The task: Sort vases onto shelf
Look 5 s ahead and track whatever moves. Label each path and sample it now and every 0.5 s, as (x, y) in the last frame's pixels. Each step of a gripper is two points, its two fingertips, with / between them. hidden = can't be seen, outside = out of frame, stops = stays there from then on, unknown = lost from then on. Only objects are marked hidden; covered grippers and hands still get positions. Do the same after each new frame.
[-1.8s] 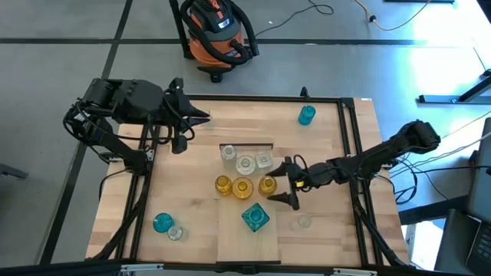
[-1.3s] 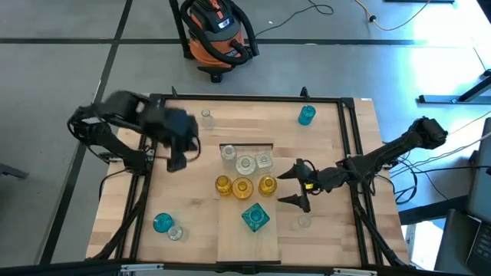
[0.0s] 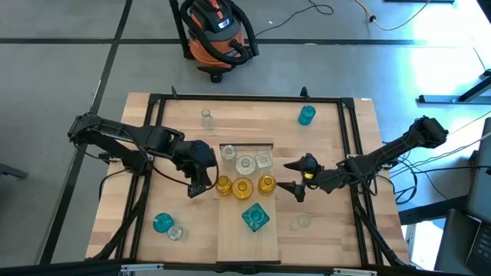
round teal vase: (163, 223) (163, 223) (163, 223) (163, 223) (163, 223) (163, 223) (163, 223) (164, 223) (165, 224) (183, 221) (201, 225)
robot's left gripper: (212, 185)/(212, 185) (216, 186)/(216, 186) (218, 185)/(218, 185) (208, 162)/(208, 162) (185, 177)/(185, 177) (154, 221)/(154, 221) (157, 220)/(157, 225) (163, 217)/(164, 224) (162, 221)/(162, 222) (178, 198)/(178, 199) (197, 221)/(197, 223)
robot's right gripper: (277, 182)/(284, 167) (276, 182)/(282, 166) (276, 180)/(282, 165) (285, 163)/(288, 147) (301, 132)/(309, 113) (294, 132)/(304, 116) (286, 138)/(297, 122) (283, 146)/(292, 127) (285, 146)/(293, 127) (289, 141)/(295, 123) (289, 141)/(295, 123)

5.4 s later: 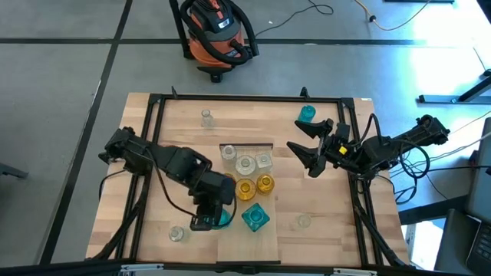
robot's left gripper: (215, 215)/(215, 216) (220, 211)/(219, 214) (222, 211)/(222, 214) (224, 209)/(223, 212) (224, 207)/(223, 213) (207, 211)/(207, 216) (199, 189)/(200, 195) (190, 210)/(192, 215) (190, 223)/(192, 228) (196, 218)/(198, 224) (196, 215)/(198, 221)
robot's right gripper: (288, 142)/(295, 124) (287, 144)/(294, 125) (287, 144)/(294, 126) (287, 145)/(293, 127) (287, 145)/(293, 127) (289, 155)/(293, 135) (294, 145)/(301, 132) (294, 199)/(293, 191) (277, 210)/(277, 210) (270, 215)/(270, 215) (268, 220)/(268, 220)

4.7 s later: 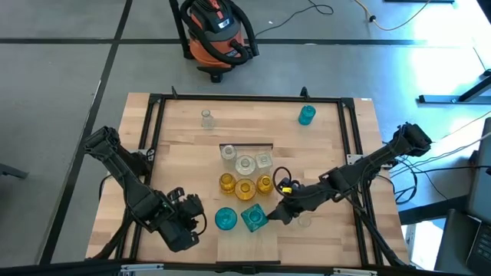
cylindrical teal vase: (307, 115) (307, 115) (307, 115) (307, 115) (307, 115) (307, 115) (307, 115) (306, 116) (306, 129) (306, 151) (305, 173)
robot's left gripper: (196, 217)/(198, 222) (197, 214)/(198, 219) (198, 212)/(199, 218) (198, 211)/(199, 216) (198, 210)/(200, 215) (204, 194)/(206, 199) (208, 181)/(210, 186) (204, 187)/(206, 192) (202, 190)/(205, 195) (201, 189)/(203, 193) (197, 186)/(199, 191)
robot's right gripper: (268, 218)/(268, 218) (268, 221)/(268, 221) (264, 223)/(264, 223) (263, 225)/(263, 225) (273, 206)/(273, 206) (315, 122)/(318, 120) (309, 105)/(323, 104) (303, 107)/(314, 106) (307, 110)/(310, 110) (309, 124)/(312, 123) (310, 160)/(312, 158)

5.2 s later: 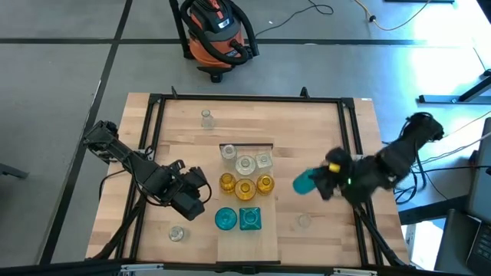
cylindrical teal vase: (305, 182) (291, 206) (279, 214) (270, 218) stops
small clear glass vase: (302, 222) (302, 222) hidden hidden hidden hidden (302, 222) (301, 223) (298, 230) (295, 238) (295, 238)
robot's left gripper: (197, 186)/(199, 191) (196, 186)/(198, 191) (176, 194)/(178, 199) (168, 197)/(170, 202) (169, 195)/(171, 200) (170, 194)/(172, 199) (173, 192)/(175, 197) stops
robot's right gripper: (310, 175)/(312, 172) (293, 207)/(294, 202) (270, 216)/(270, 211) (265, 218)/(265, 213) (264, 219)/(264, 212) (268, 217)/(269, 204) (299, 227)/(302, 215) (300, 233)/(303, 222) (304, 226)/(304, 226) (305, 224)/(305, 224) (299, 234)/(302, 225)

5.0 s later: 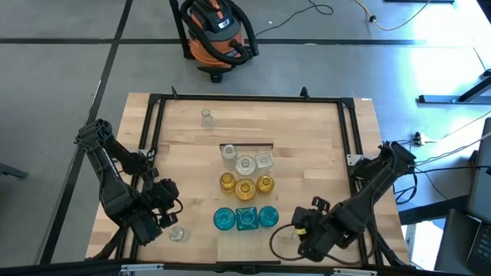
small clear glass vase: (295, 238) (297, 238) (299, 238) (299, 238) (289, 238) (279, 239) (274, 239) stops
robot's right gripper: (299, 234)/(302, 225) (303, 232)/(304, 230) (311, 228)/(311, 228) (299, 237)/(299, 237) (287, 231)/(287, 231) (282, 236)/(282, 236) (278, 240)/(278, 240) (281, 243)/(281, 243) (275, 235)/(276, 235) (282, 236)/(282, 236) (283, 232)/(284, 231)

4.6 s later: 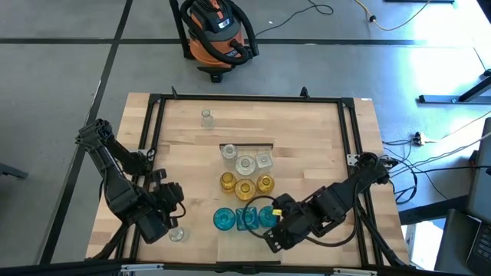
robot's left gripper: (179, 193)/(181, 198) (182, 193)/(184, 199) (183, 194)/(184, 200) (184, 194)/(185, 199) (185, 192)/(186, 198) (185, 192)/(186, 198) (185, 192)/(186, 198) (185, 192)/(187, 197) (165, 222)/(164, 228) (169, 236)/(168, 243) (179, 234)/(178, 246)
robot's right gripper: (281, 235)/(281, 235) (281, 232)/(283, 231) (277, 234)/(282, 231) (272, 237)/(278, 233) (268, 239)/(273, 236) (268, 240)/(273, 236) (270, 239)/(275, 236) (273, 234)/(278, 230) (292, 221)/(297, 216) (297, 225)/(300, 219) (296, 224)/(300, 218)

